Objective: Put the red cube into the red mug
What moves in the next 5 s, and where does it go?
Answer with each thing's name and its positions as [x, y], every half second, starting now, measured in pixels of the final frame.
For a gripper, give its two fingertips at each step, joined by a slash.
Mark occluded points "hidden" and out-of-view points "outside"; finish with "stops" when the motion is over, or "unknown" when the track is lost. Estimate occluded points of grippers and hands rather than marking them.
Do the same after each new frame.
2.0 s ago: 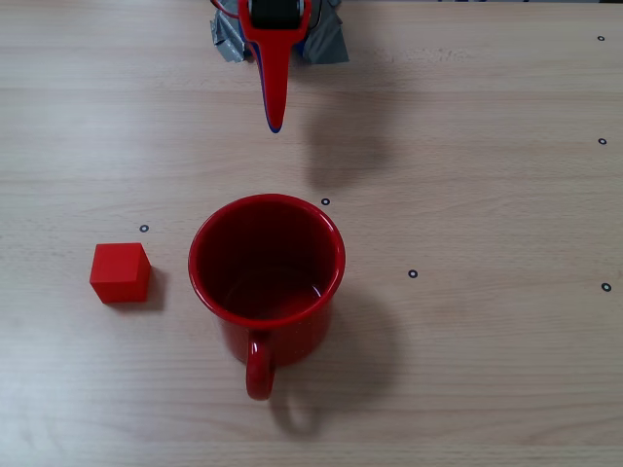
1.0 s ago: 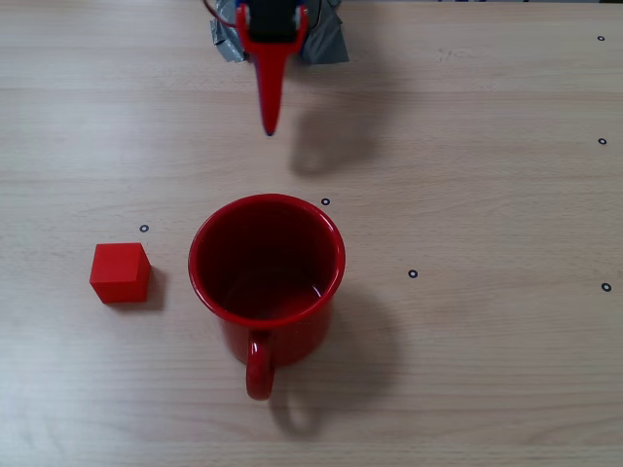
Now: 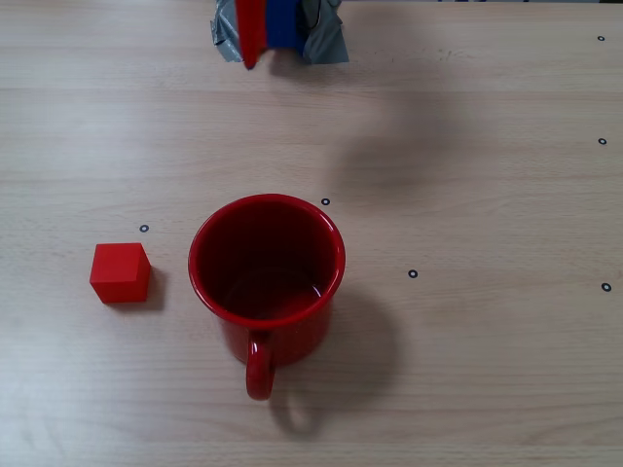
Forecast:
red and blue gripper: [249, 66]/[250, 67] [191, 66]/[194, 67] [136, 72]/[141, 73] [114, 134]/[120, 130] [108, 194]/[115, 187] [96, 259]/[112, 200] [76, 292]/[112, 203] [82, 318]/[122, 221] [89, 331]/[130, 235] [83, 339]/[129, 241] [94, 330]/[127, 248]

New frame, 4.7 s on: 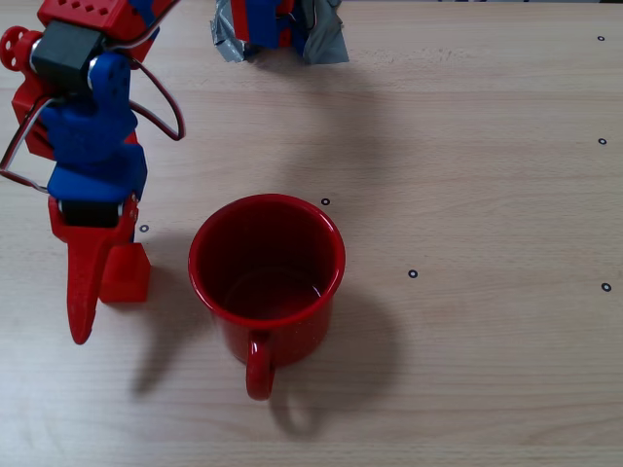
red cube: [121, 272] [121, 277] [119, 273] [121, 261] [90, 213] [79, 165] [151, 125] [224, 103] [267, 194] [277, 227] [278, 234]
red and blue gripper: [80, 341]/[128, 242] [101, 324]/[127, 251] [109, 308]/[127, 252] [113, 294]/[128, 240] [74, 250]/[98, 196] [59, 201]/[89, 150] [140, 161]/[163, 113] [218, 141]/[227, 96] [264, 233]/[264, 182] [277, 267]/[269, 214] [278, 273]/[269, 221]

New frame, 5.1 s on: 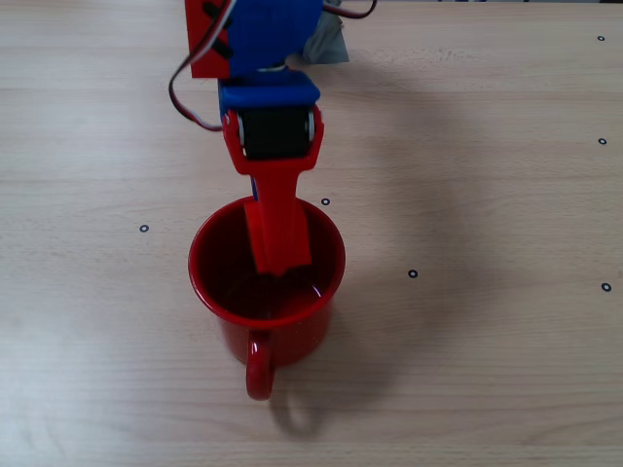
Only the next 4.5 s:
red cube: [277, 235] [282, 283] stops
red and blue gripper: [277, 273]/[269, 222] [288, 301]/[266, 239] [263, 270]/[258, 240] [248, 236]/[249, 229] [235, 161]/[236, 164] [235, 50]/[236, 59] [249, 59]/[250, 66] [263, 111]/[263, 116] [267, 127]/[267, 131] [267, 127]/[267, 131]

